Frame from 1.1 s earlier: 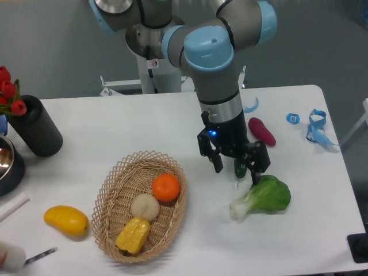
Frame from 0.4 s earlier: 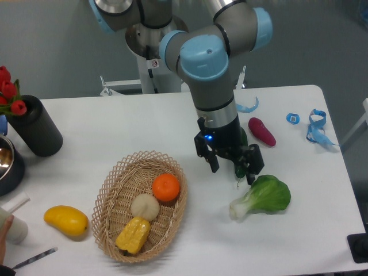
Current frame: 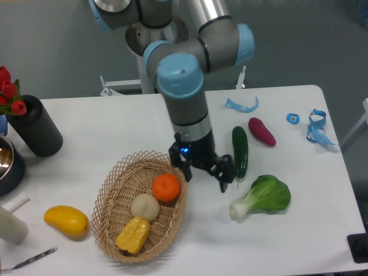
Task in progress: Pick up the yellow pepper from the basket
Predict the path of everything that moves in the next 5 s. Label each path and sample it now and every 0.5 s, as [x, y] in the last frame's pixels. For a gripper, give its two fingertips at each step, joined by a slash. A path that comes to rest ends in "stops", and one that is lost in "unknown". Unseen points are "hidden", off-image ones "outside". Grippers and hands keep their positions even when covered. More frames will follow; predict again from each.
yellow pepper: [133, 235] [133, 235] [133, 235] [133, 235] [133, 235] [133, 235] [133, 235] [132, 235] [132, 233] [146, 227] [192, 217]
gripper: [225, 187]/[192, 179] [190, 203]/[157, 196] [160, 216]/[128, 205] [156, 224]/[125, 211] [155, 226]/[124, 214] [153, 230]/[123, 217] [151, 232]/[122, 219] [147, 233]/[127, 225] [143, 231]/[130, 226] [154, 223]/[140, 218] [206, 213]/[191, 209]

